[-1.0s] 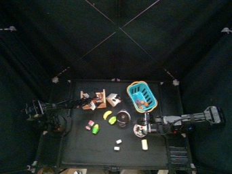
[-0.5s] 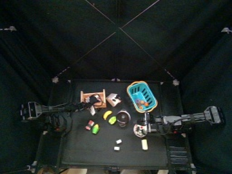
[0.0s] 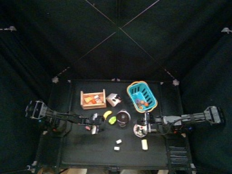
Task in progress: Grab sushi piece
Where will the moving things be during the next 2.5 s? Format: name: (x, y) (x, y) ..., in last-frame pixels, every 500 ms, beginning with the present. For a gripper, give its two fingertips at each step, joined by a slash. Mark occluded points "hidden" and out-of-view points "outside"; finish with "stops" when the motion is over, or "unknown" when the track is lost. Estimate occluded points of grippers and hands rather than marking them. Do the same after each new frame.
robot's left gripper: (108, 123)/(107, 132) (115, 131)/(114, 140) (118, 137)/(118, 145) (120, 138)/(119, 146) (120, 138)/(119, 145) (119, 137)/(118, 143)

